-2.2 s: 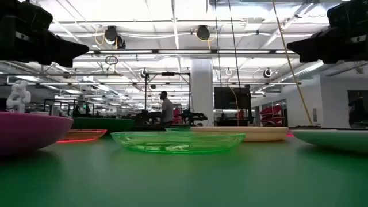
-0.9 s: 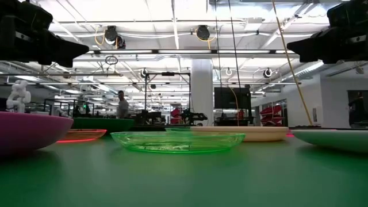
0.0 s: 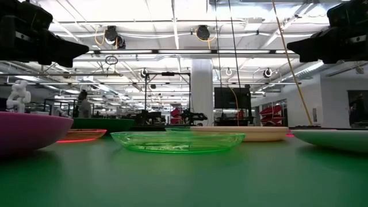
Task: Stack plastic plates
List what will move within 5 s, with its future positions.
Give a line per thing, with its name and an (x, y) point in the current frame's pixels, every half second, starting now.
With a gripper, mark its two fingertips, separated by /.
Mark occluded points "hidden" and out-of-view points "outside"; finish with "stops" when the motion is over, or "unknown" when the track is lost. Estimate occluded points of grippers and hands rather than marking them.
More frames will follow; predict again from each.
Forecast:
robot's left gripper: (88, 51)/(88, 51) (88, 51)/(88, 51) (88, 51)/(88, 51) (88, 50)/(88, 50) (88, 49)/(88, 49) (91, 50)/(91, 50) (91, 27)/(91, 27) (111, 29)/(111, 28) (119, 63)/(119, 63) (108, 92)/(108, 91) (110, 112)/(112, 114)
robot's right gripper: (290, 52)/(290, 52) (290, 52)/(290, 52) (290, 45)/(290, 45) (286, 19)/(286, 19) outside (258, 17)/(258, 17) (252, 47)/(252, 47) (252, 50)/(252, 50) (252, 51)/(252, 51) stops

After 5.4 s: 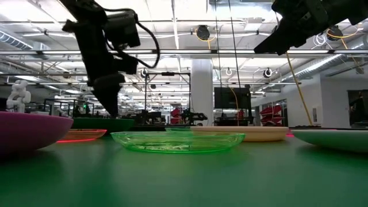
dark green plate: (95, 125) (98, 125) (105, 124) (124, 102) (163, 58) (195, 41) (219, 35) (227, 36) (226, 38) (251, 55) (294, 52)
robot's left gripper: (113, 116)/(116, 119) (114, 130)/(116, 133) (116, 129)/(116, 129) (133, 103)/(133, 103) (162, 47)/(162, 48) (175, 35)/(175, 36) (189, 35)/(188, 35) (194, 35)/(193, 35) (194, 28)/(193, 28) (217, 15)/(217, 10) (215, 0)/outside
robot's right gripper: (254, 54)/(254, 54) (254, 53)/(254, 53) (253, 53)/(253, 53) (253, 53)/(253, 53) (259, 43)/(259, 43) (288, 0)/(288, 0) outside/(295, 2) (301, 13)/(278, 25) (294, 45)/(282, 47) (304, 46)/(302, 46) outside

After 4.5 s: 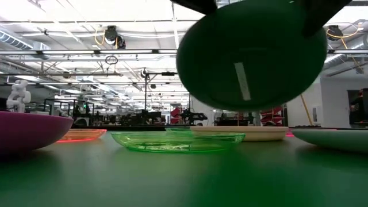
dark green plate: (251, 55) (294, 52) (334, 53) (349, 68) (352, 86) (352, 105) (351, 117) stops
robot's left gripper: (217, 15)/(217, 10) (215, 0)/outside (205, 9)/outside (208, 42)/(213, 37) (212, 48)/(219, 43) (211, 48)/(219, 42) (211, 47)/(218, 41) (204, 36)/(209, 24) outside outside outside
robot's right gripper: (304, 46)/(302, 46) outside outside outside outside outside outside outside outside outside outside

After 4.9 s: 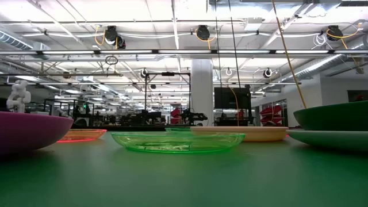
opaque magenta plate: (20, 132) (23, 132) (27, 133) (27, 133) (27, 133) (27, 133) (27, 133) (38, 94) (105, 43) (190, 0) (287, 5)

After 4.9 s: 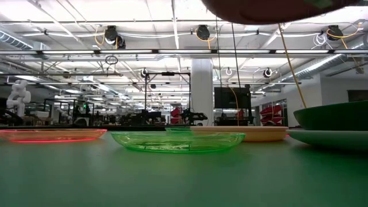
opaque magenta plate: (279, 3) (320, 15) (339, 55) hidden hidden hidden hidden hidden hidden hidden hidden
robot's left gripper: outside outside outside outside outside (352, 72)/(357, 72) (317, 90)/(317, 94) (324, 111)/(321, 118) (338, 93)/(340, 98) (295, 77)/(294, 79) (299, 75)/(301, 76)

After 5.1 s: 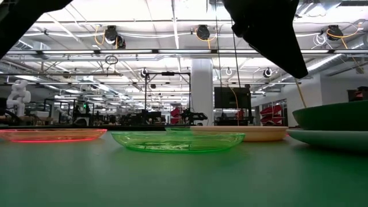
robot's left gripper: (300, 74)/(302, 75) (303, 73)/(306, 73) (271, 93)/(271, 93) (250, 103)/(251, 102) (231, 108)/(230, 108) (212, 81)/(211, 80) (210, 111)/(210, 111) (211, 72)/(210, 74) (219, 93)/(216, 97) (210, 108)/(203, 117) (198, 120)/(191, 128)
robot's right gripper: outside outside outside outside outside outside (367, 50)/(366, 49) (353, 52)/(352, 51) (321, 57)/(321, 57) (317, 56)/(316, 56) (316, 56)/(316, 56)

